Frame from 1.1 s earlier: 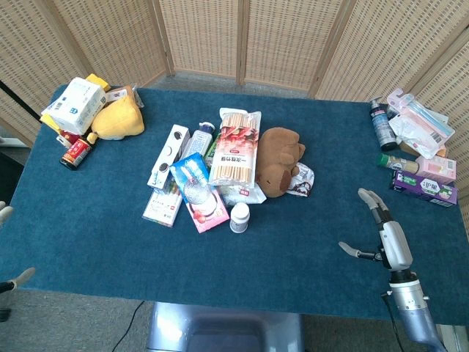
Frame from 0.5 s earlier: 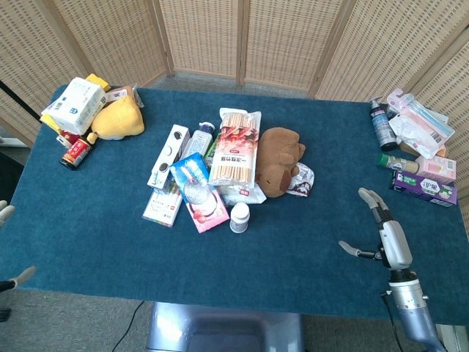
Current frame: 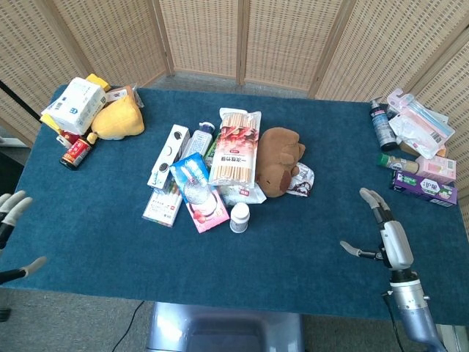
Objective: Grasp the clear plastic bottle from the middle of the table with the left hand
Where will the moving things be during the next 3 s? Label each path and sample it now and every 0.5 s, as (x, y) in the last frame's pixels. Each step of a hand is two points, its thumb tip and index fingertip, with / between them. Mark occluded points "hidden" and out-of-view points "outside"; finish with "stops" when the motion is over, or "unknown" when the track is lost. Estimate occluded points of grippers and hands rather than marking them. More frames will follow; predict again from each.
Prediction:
left hand: (45, 259)/(32, 199) (91, 215)/(104, 166) (139, 186)/(168, 154) (193, 179)/(225, 160) (216, 182)/(249, 166) (222, 185)/(260, 173) (220, 184)/(251, 181)
right hand: (341, 243)/(361, 190) (342, 240)/(363, 188) (344, 239)/(366, 188) (349, 237)/(373, 185) (355, 233)/(382, 181) (361, 230)/(390, 178) (360, 230)/(389, 178)

